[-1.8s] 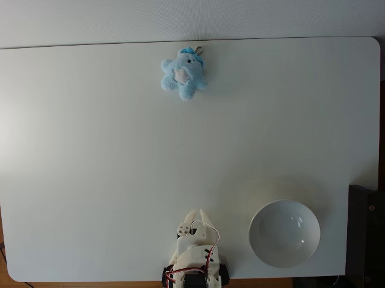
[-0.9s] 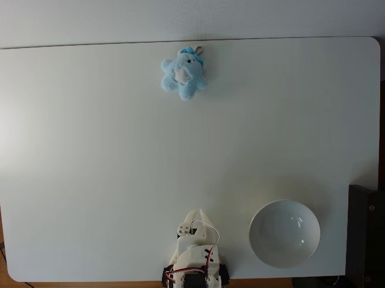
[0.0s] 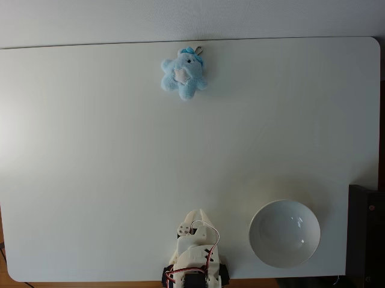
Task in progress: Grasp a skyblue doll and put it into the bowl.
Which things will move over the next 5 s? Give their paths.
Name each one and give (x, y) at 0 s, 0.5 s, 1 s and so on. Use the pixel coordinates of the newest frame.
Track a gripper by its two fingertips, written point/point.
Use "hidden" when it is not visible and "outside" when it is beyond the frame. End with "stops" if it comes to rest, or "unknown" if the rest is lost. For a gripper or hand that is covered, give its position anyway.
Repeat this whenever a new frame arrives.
sky-blue plush doll: (185, 73) (185, 73) (185, 73) (185, 73) (185, 73) (185, 73) (185, 73) (185, 73) (185, 72) (190, 64) (195, 59)
gripper: (195, 194)/(195, 194) (195, 193)/(193, 210) (195, 194)/(193, 209) (197, 118)/(194, 147) (198, 70)/(192, 111) (202, 50)/(195, 90) (203, 41)/(197, 77) (203, 56)/(195, 97) (203, 53)/(196, 90) (203, 49)/(197, 81) (198, 44)/(197, 53)

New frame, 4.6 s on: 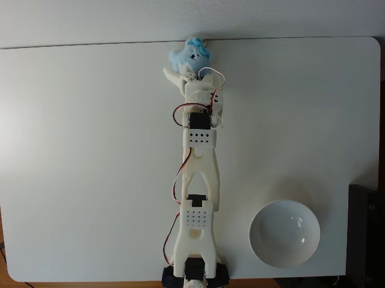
sky-blue plush doll: (192, 62) (196, 58) (199, 54) (201, 51) (195, 57) (189, 62) (187, 63) (187, 62) (185, 59) (191, 61) (191, 61)
gripper: (203, 47)/(197, 75) (198, 44)/(197, 49) (200, 41)/(199, 44) (202, 40)/(202, 43) (201, 65)/(200, 71) (203, 26)/(196, 62) (202, 25)/(195, 56) (201, 47)/(195, 81) (202, 42)/(196, 71) (198, 31)/(197, 36) (203, 33)/(202, 53)

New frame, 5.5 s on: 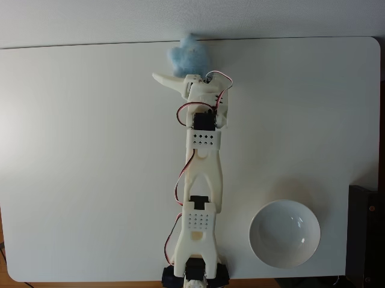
sky-blue plush doll: (191, 61) (193, 60) (199, 60) (221, 58) (230, 62) (232, 63) (232, 63) (232, 63) (231, 63) (229, 63) (227, 62)
gripper: (206, 59)/(207, 99) (207, 55)/(208, 90) (204, 50)/(205, 63) (207, 46)/(207, 46) (213, 25)/(213, 25) (275, 26)/(263, 56) (295, 36)/(278, 63) (250, 34)/(244, 57) (246, 43)/(240, 66) (244, 49)/(236, 71) (240, 40)/(238, 45)

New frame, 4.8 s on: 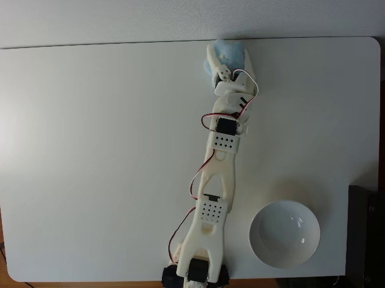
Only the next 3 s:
gripper: (243, 42)/(236, 57) (240, 35)/(240, 35) (243, 11)/(243, 11) (242, 29)/(241, 32) (242, 40)/(232, 80) (252, 55)/(239, 93) (262, 54)/(248, 87)

